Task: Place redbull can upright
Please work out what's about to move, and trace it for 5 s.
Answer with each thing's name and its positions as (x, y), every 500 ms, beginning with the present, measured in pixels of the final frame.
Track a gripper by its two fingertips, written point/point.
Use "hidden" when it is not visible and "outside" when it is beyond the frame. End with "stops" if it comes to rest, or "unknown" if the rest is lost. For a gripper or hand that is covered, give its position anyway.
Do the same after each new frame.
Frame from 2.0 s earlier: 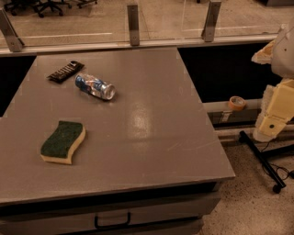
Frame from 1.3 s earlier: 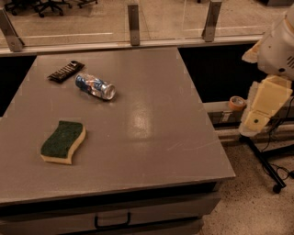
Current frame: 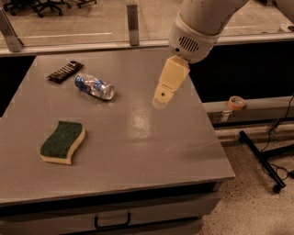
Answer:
robot gripper with yellow fingers: (158, 106)/(177, 47) (152, 105)/(171, 46) (132, 101)/(159, 52) (104, 97)/(144, 60) (78, 94)/(126, 64) (75, 94)/(123, 65) (70, 95)/(118, 65) (67, 94)/(111, 63) (69, 96)/(107, 67) (73, 99)/(105, 74) (78, 97)/(101, 77)

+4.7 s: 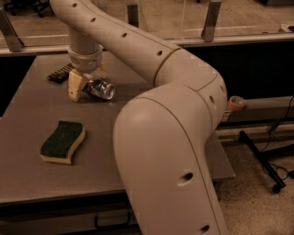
blue and silver Red Bull can: (95, 87) (95, 87) (95, 87) (109, 74) (116, 68) (120, 66) (124, 64) (125, 64) (125, 64) (126, 66) (127, 68)
robot gripper with yellow fingers: (75, 100)/(104, 76) (79, 95)/(100, 78) (84, 91)/(96, 79) (95, 75)/(105, 64) (102, 68)/(110, 58) (107, 66)/(114, 55) (112, 63)/(119, 52) (112, 61)/(119, 50) (113, 61)/(120, 49) (115, 63)/(121, 50) (117, 65)/(124, 53)

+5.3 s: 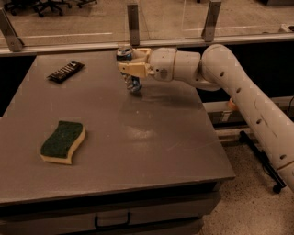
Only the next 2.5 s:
blue and silver Red Bull can: (129, 69) (131, 72) (133, 75) stops
robot gripper with yellow fingers: (119, 67)/(126, 55) (121, 69)/(128, 57) (123, 71)/(130, 60) (123, 80)/(133, 59) (131, 85)/(150, 52) (137, 87)/(162, 48)

